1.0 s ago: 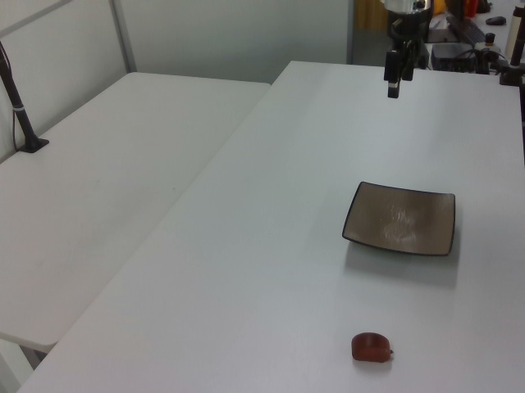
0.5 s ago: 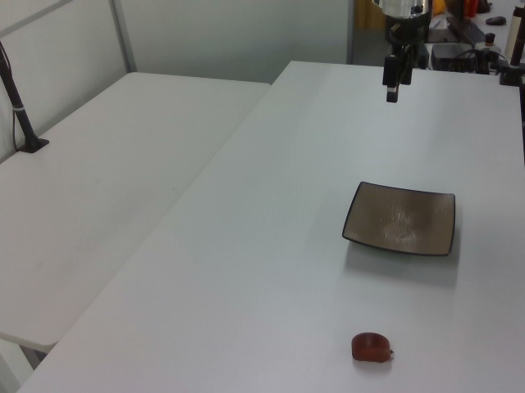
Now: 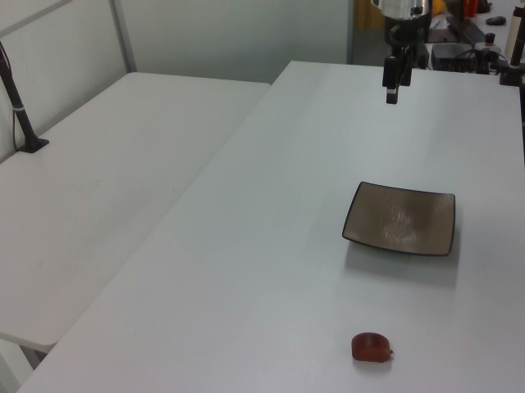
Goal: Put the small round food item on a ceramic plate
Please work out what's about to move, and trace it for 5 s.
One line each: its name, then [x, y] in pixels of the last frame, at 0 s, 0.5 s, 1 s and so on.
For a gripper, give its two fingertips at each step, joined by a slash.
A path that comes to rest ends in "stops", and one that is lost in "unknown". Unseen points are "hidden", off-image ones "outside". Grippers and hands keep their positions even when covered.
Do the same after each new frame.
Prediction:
small reddish-brown sausage: [372, 347] [372, 347] [372, 347] [372, 347] [372, 347] [372, 347] [372, 347] [372, 348] [372, 351] [370, 355] [380, 302]
gripper: [406, 86]/[393, 103] [403, 97]/[391, 114] [389, 125]/[378, 143] [376, 174]/[365, 195] [359, 225]/[349, 248] [351, 289]/[341, 318] [356, 311]/[349, 345] [360, 325]/[356, 362] [365, 342]/[363, 374] [364, 358]/[364, 364] [372, 309]/[372, 314]

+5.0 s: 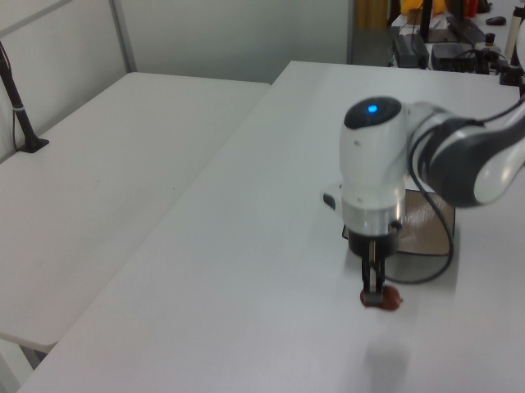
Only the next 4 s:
small reddish-brown sausage: [381, 297] [366, 231] [373, 210] [391, 214] [399, 228] stops
gripper: [374, 303]/[373, 308] [354, 223]/[352, 228] [368, 212]/[367, 217] [389, 211]/[387, 220] [390, 194]/[384, 224] [388, 180]/[381, 209] [390, 132]/[378, 155] [416, 73]/[401, 86] [407, 82]/[393, 94]

